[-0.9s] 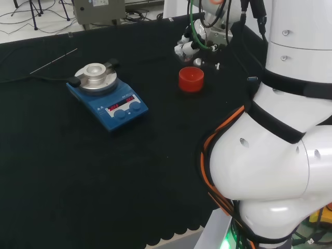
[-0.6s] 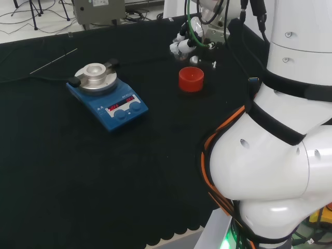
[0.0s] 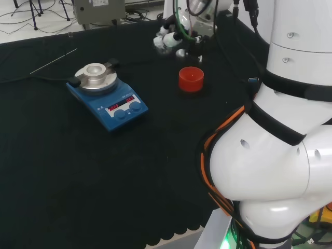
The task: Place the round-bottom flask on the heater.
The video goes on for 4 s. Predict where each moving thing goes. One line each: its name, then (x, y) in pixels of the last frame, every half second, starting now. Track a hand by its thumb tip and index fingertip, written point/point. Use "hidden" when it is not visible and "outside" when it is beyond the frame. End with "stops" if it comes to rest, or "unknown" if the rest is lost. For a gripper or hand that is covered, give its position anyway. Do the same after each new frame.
clear glass round-bottom flask: (163, 46) (142, 46) (123, 49) (111, 51) (100, 55) (93, 59) (92, 62) (93, 64) (94, 65)
five-fingered robot hand: (157, 43)/(160, 35) (135, 43)/(139, 35) (117, 46)/(119, 38) (105, 48)/(107, 40) (93, 51)/(96, 43) (86, 56)/(89, 47) (85, 58)/(87, 50) (86, 60)/(88, 52) (87, 62)/(90, 53)

